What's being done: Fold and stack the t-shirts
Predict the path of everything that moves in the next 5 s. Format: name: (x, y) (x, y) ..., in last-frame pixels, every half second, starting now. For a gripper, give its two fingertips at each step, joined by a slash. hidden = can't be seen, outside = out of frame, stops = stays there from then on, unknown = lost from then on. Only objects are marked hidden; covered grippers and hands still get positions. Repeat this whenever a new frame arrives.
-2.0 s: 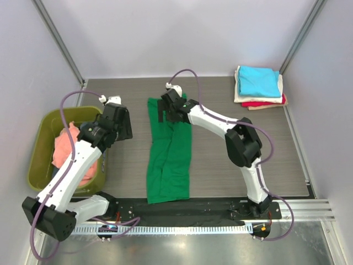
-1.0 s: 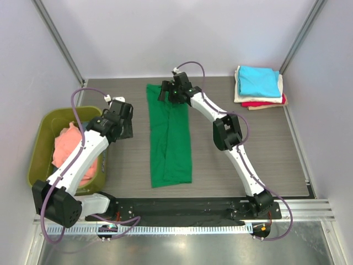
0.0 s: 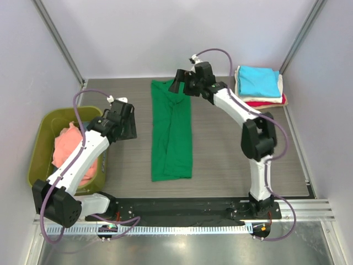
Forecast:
green t-shirt: (172, 130) (172, 130) (172, 130) (172, 130) (172, 130) (173, 128) (173, 122) (173, 116) (172, 113) stops
robot's left gripper: (122, 136)/(133, 135) (139, 158)/(150, 157) (142, 173)/(152, 172) (145, 181)/(154, 179) (154, 177)/(154, 177) (153, 171)/(153, 171) (153, 158)/(153, 158) (150, 135)/(150, 135) (152, 114)/(152, 114) (152, 110)/(152, 110) (154, 107)/(154, 107)
robot's right gripper: (169, 91)/(184, 93) (189, 157)/(203, 157) (187, 174)/(196, 174) (190, 174)/(192, 174) (191, 174)/(191, 174) (197, 170)/(198, 170) (196, 157)/(196, 157) (195, 131)/(196, 131) (194, 115)/(194, 115) (192, 110)/(192, 110) (190, 106)/(192, 107)

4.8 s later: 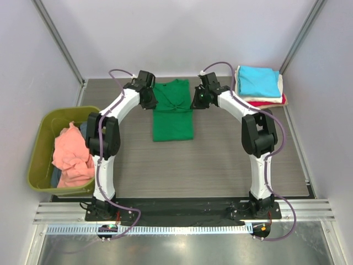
green t-shirt: (173, 111) (173, 110) (172, 110) (172, 110) (172, 110) (172, 111) (173, 117) (175, 132) (174, 132) (174, 129) (174, 124)
robot's left gripper: (154, 108)/(154, 108) (148, 99)/(155, 96) (144, 126)/(151, 122) (150, 141)/(157, 137) (151, 142)/(158, 137) (155, 139)/(158, 137) (156, 143)/(156, 143) (154, 153)/(154, 153) (152, 135)/(152, 135) (156, 112)/(156, 112) (159, 102)/(159, 102)
robot's right gripper: (192, 108)/(192, 108) (184, 94)/(196, 97) (192, 126)/(202, 129) (189, 136)/(195, 139) (192, 138)/(192, 138) (192, 138)/(192, 138) (195, 143)/(195, 144) (199, 151)/(200, 151) (198, 135)/(198, 135) (199, 117)/(199, 117) (199, 110)/(199, 110)

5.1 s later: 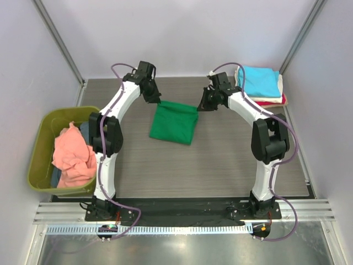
robot's left gripper: (160, 102)/(160, 102) (153, 101)/(161, 98) (156, 126)/(161, 122) (160, 128)/(165, 126) (159, 117)/(162, 116) (146, 120)/(150, 119) (141, 127)/(146, 125) (144, 127)/(148, 125) (121, 127)/(130, 125) (120, 136)/(129, 134) (121, 136)/(130, 135)
robot's right gripper: (199, 110)/(199, 110) (195, 95)/(208, 99) (172, 130)/(173, 131) (184, 148)/(184, 148) (180, 120)/(184, 121) (169, 131)/(170, 132) (168, 122)/(171, 123) (169, 142)/(171, 144) (167, 130)/(175, 134) (192, 117)/(202, 122) (190, 114)/(198, 119)

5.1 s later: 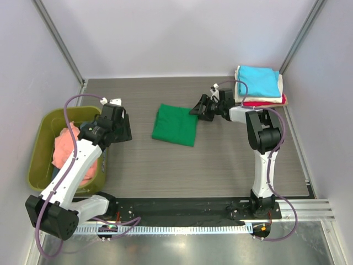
green t-shirt: (175, 125) (185, 122) (202, 116) (231, 96) (247, 76) (248, 69) (251, 72) (256, 73) (257, 75) (258, 76) (258, 78)
robot's left gripper: (121, 137)/(130, 135) (121, 137)/(130, 136) (122, 137)/(131, 136) (124, 138)/(132, 137) (124, 139)/(133, 138) (125, 139)/(133, 138) stops
robot's right gripper: (189, 114)/(197, 118) (193, 120)/(193, 120) (214, 102)/(214, 102) (239, 80)/(239, 80) (255, 61)/(256, 61) (257, 54)/(257, 54) (259, 58)/(260, 58) (270, 56)/(270, 56) (270, 62)/(271, 62) (268, 68)/(285, 68) (288, 44)/(306, 54)

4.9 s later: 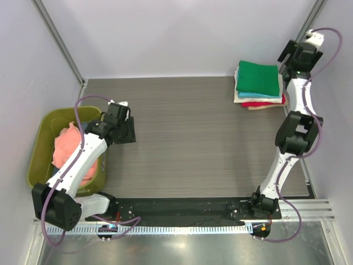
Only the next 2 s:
robot's left gripper: (127, 140)/(135, 139) (126, 139)/(134, 138) (113, 137)/(134, 134) stops
robot's right gripper: (285, 54)/(304, 62) (200, 80)/(218, 82) (188, 146)/(205, 145) (180, 152)/(194, 150) (175, 157)/(190, 155)

